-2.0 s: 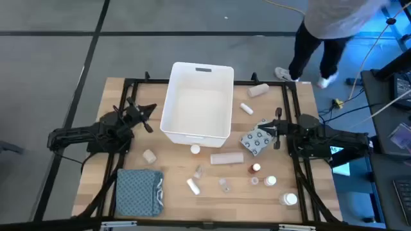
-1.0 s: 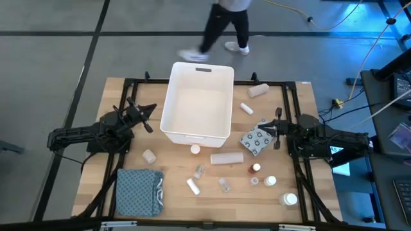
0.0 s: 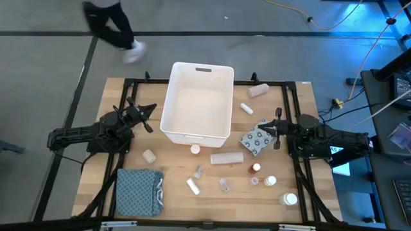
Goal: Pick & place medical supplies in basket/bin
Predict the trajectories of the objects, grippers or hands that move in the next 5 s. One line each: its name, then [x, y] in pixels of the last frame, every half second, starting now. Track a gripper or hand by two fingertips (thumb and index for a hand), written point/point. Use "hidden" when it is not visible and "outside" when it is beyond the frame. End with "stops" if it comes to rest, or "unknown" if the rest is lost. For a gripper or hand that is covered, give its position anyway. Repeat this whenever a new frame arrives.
robot's right gripper: [258, 127]/[258, 126] [258, 127]/[258, 126] [258, 127]/[258, 126] [258, 126]/[258, 125] [258, 126]/[258, 125] [258, 123]/[259, 122] [258, 126]/[259, 118] [264, 125]/[263, 113] [255, 127]/[254, 114] [240, 146]/[239, 135] [234, 159]/[233, 148]

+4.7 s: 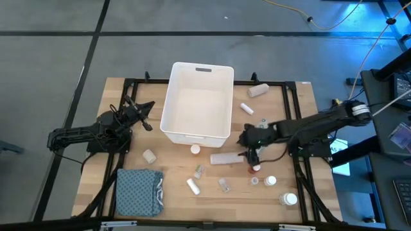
long beige bandage roll: [227, 158] [226, 159] [225, 159] [224, 161] [212, 130] [196, 85] [194, 85] [194, 89] [194, 92] stops
robot's right gripper: [238, 155]/[237, 143] [233, 161]/[232, 150] [232, 161]/[232, 152] [233, 164]/[232, 159] [226, 153]/[225, 147] [201, 88]/[202, 82] [202, 86]/[203, 81] [201, 94]/[202, 89] [200, 96]/[202, 91] [199, 97]/[202, 89] [201, 94]/[204, 84]

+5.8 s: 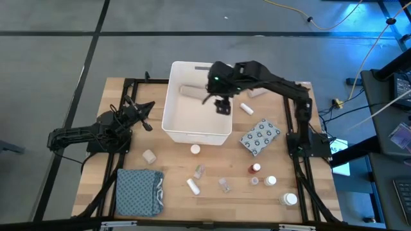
medium beige bandage roll: [258, 90] hidden hidden hidden hidden hidden hidden [259, 93] [264, 96] [256, 78] [218, 72]
robot's right gripper: [216, 103]/[217, 91] [245, 101]/[247, 88] [251, 102]/[253, 90] [252, 100]/[253, 88] [254, 90]/[255, 79] [257, 93]/[256, 83] [257, 94]/[257, 85] [258, 91]/[258, 89] [260, 97]/[261, 96] [256, 80]/[257, 79] [218, 62]/[219, 61]

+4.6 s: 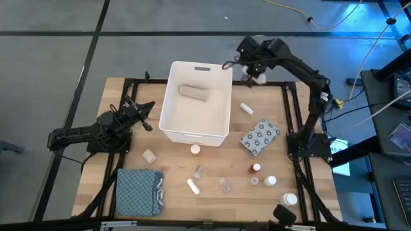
medium beige bandage roll: [254, 74] [204, 71] [191, 91] [192, 97] [195, 92] [192, 94] [190, 97] [187, 99] [187, 99] [187, 101] [186, 107]
robot's right gripper: [251, 73]/[252, 71] [203, 70]/[204, 69] [193, 101]/[194, 99] [199, 104]/[199, 102] [197, 102]/[197, 101] [194, 104]/[194, 102] [189, 101]/[189, 98] [188, 101]/[188, 96] stops

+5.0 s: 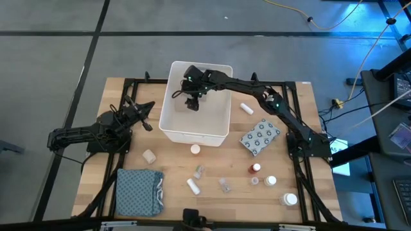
human hand: outside outside [248, 225]/[240, 213] [238, 228]/[236, 222] outside outside outside outside outside outside outside
robot's left gripper: [155, 102]/[155, 102] [155, 102]/[155, 102] [155, 102]/[155, 102] [155, 102]/[155, 102] [155, 102]/[156, 103] [155, 102]/[156, 103] [155, 102]/[155, 103] [154, 102]/[157, 110] [158, 106]/[159, 116] [166, 134]/[162, 144] [162, 148]/[158, 157]
robot's right gripper: [186, 102]/[187, 94] [194, 101]/[195, 92] [212, 85]/[215, 75] [215, 81]/[218, 71] [210, 93]/[212, 81] [227, 129]/[228, 115] [246, 149]/[245, 135] [251, 141]/[252, 127] [250, 136]/[252, 123] stops

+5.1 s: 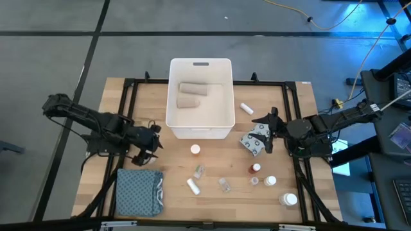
short beige bandage roll: [149, 156] hidden hidden hidden hidden hidden [153, 155] [169, 134] [186, 97] hidden hidden
robot's left gripper: [163, 149]/[158, 157] [162, 154]/[158, 161] [162, 153]/[157, 160] [153, 150]/[148, 157] [151, 153]/[145, 158] [149, 154]/[147, 157] [147, 155]/[147, 155] [165, 125]/[165, 125] [181, 93]/[181, 93] [183, 91]/[183, 91] [183, 103]/[183, 103]

